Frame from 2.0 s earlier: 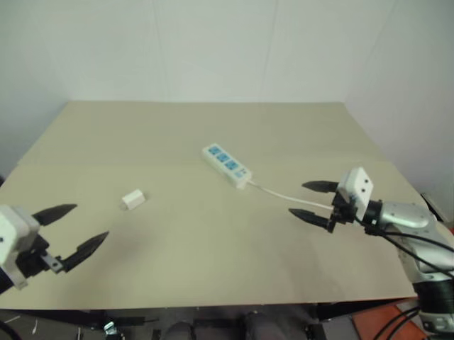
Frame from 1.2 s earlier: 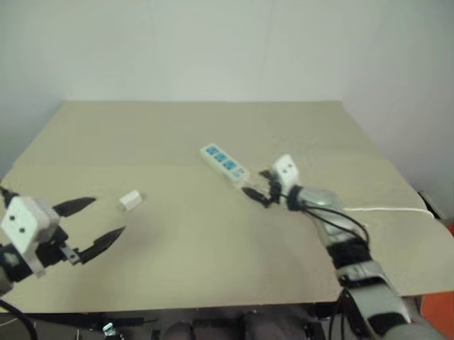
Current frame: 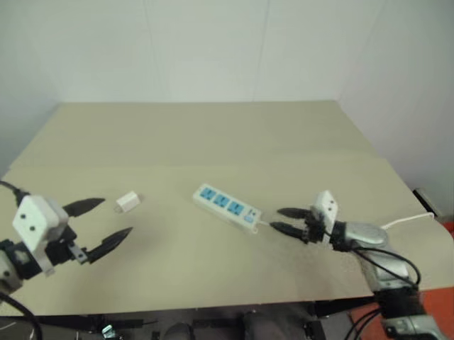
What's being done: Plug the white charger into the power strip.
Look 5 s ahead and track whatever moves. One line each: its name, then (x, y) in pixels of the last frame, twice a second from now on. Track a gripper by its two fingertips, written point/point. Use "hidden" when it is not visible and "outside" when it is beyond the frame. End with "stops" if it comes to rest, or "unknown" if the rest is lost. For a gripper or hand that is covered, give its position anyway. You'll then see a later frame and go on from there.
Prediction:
white power strip with blue sockets: (227, 208) (228, 208) (228, 208) (228, 208) (228, 208) (224, 210) (216, 210) (204, 217) (198, 231) stops
white charger: (128, 202) (128, 201) (128, 201) (128, 201) (129, 201) (126, 202) (119, 205) stops
left gripper: (106, 200)/(133, 227) (116, 196)/(140, 225) (114, 199)/(138, 227) (113, 199)/(138, 227) (112, 197)/(138, 225) (113, 196)/(139, 225) (113, 197)/(139, 225) (96, 156)/(118, 188) (111, 140)/(124, 165) (116, 169)/(125, 184) (112, 196)/(121, 210)
right gripper: (277, 211)/(269, 224) (249, 202)/(234, 222) (246, 199)/(233, 220) (245, 200)/(232, 221) (246, 203)/(233, 224) (243, 206)/(230, 227) (233, 205)/(223, 225) (223, 206)/(217, 229) (218, 215)/(214, 240) stops

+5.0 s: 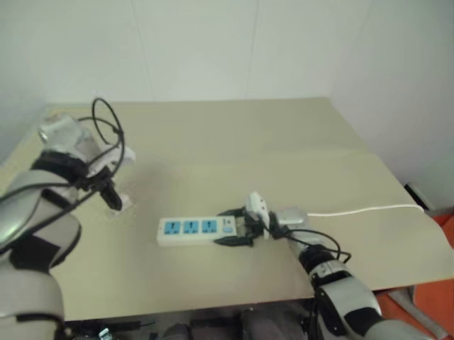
white charger: (119, 204) (121, 203) (136, 176) (154, 143) (179, 119) (203, 183) (209, 221) (210, 225) (210, 225) (209, 227) (208, 229)
left gripper: (112, 196)/(121, 210) (119, 202)/(127, 219) (137, 174)/(145, 187) (157, 138)/(165, 146) (183, 109)/(191, 118) (207, 173)/(214, 184) (214, 209)/(219, 225) (215, 215)/(220, 228) (215, 215)/(220, 228) (214, 217)/(219, 231) (210, 218)/(214, 235)

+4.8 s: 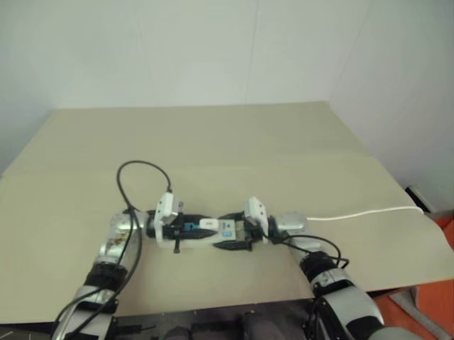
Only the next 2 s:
white charger: (209, 229) (208, 230) (209, 231) (213, 233) (216, 234)
left gripper: (213, 218)/(218, 232) (207, 217)/(209, 238) (190, 197)/(188, 228) (155, 188)/(156, 224) (126, 194)/(133, 230)
right gripper: (216, 218)/(212, 244) (216, 219)/(213, 245) (217, 220)/(213, 248) (234, 218)/(232, 247) (257, 211)/(256, 239)

